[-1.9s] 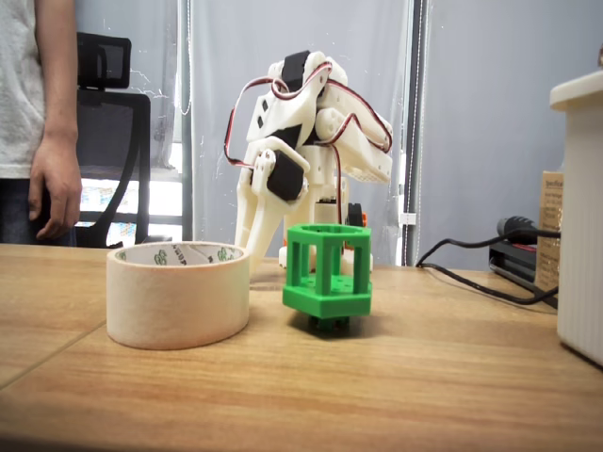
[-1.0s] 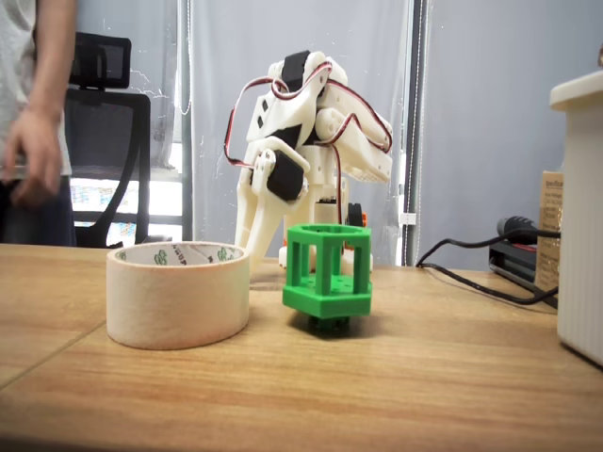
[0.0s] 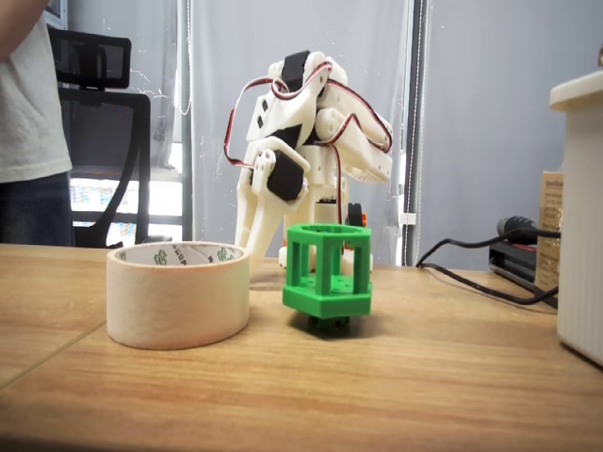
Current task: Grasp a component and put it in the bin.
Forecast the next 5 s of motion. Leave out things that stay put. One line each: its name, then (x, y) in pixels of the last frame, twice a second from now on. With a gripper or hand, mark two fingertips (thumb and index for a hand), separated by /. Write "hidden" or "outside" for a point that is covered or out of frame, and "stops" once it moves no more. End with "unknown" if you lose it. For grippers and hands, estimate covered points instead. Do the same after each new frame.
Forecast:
green hexagonal plastic component: (327, 276) (327, 276) (327, 276) (327, 276) (327, 276) (327, 276) (327, 276) (327, 276) (327, 276) (323, 273) (304, 258)
white robot gripper: (236, 275)/(244, 278) (238, 234)/(245, 236) (243, 210)/(253, 211) (248, 185)/(269, 186) (257, 177)/(287, 179) (269, 195)/(301, 199) (279, 214)/(312, 220) (280, 234)/(314, 243) (282, 247)/(315, 259) (282, 245)/(308, 258) (279, 214)/(301, 227)

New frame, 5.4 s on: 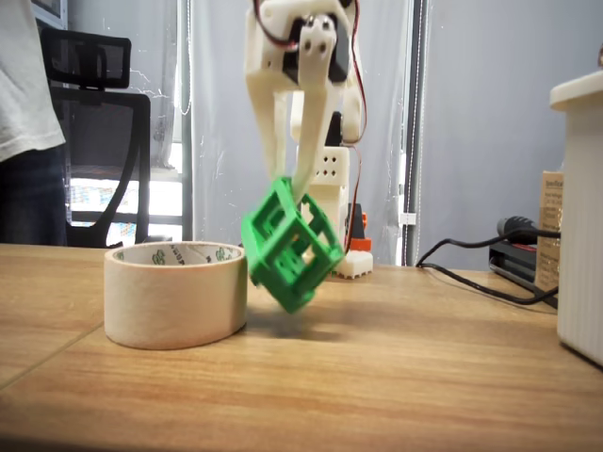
green hexagonal plastic component: (289, 246) (270, 214) (250, 183) (221, 146) (181, 150) (170, 186) (174, 213) (181, 236) (180, 262) (179, 273) (179, 273)
white robot gripper: (277, 189)/(296, 202) (260, 160)/(276, 171) (243, 130)/(257, 141) (217, 93)/(229, 103) (181, 100)/(186, 110) (168, 137)/(171, 147) (171, 158)/(177, 166) (179, 175)/(187, 180) (181, 156)/(196, 159) (169, 96)/(179, 99) (174, 93)/(179, 96)

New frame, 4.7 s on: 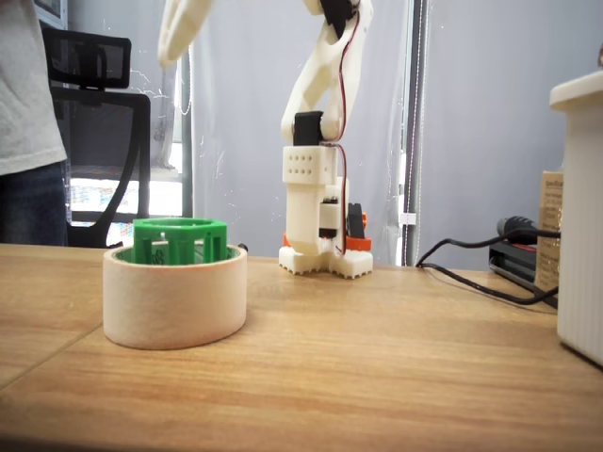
white robot gripper: (161, 64)/(166, 67) (183, 113)/(187, 116) (209, 172)/(215, 174) (210, 205)/(216, 207) (212, 243)/(219, 246) (217, 251)/(223, 254) (221, 258)/(228, 261) stops
human hand: outside outside outside outside outside outside outside outside outside (22, 218)/(70, 245) (18, 219)/(51, 244)

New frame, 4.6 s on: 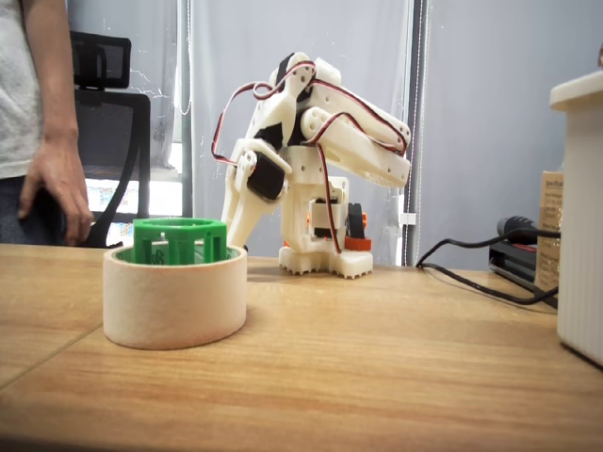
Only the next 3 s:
human hand: (22, 218)/(70, 245) (17, 220)/(46, 244) (15, 221)/(32, 243) stops

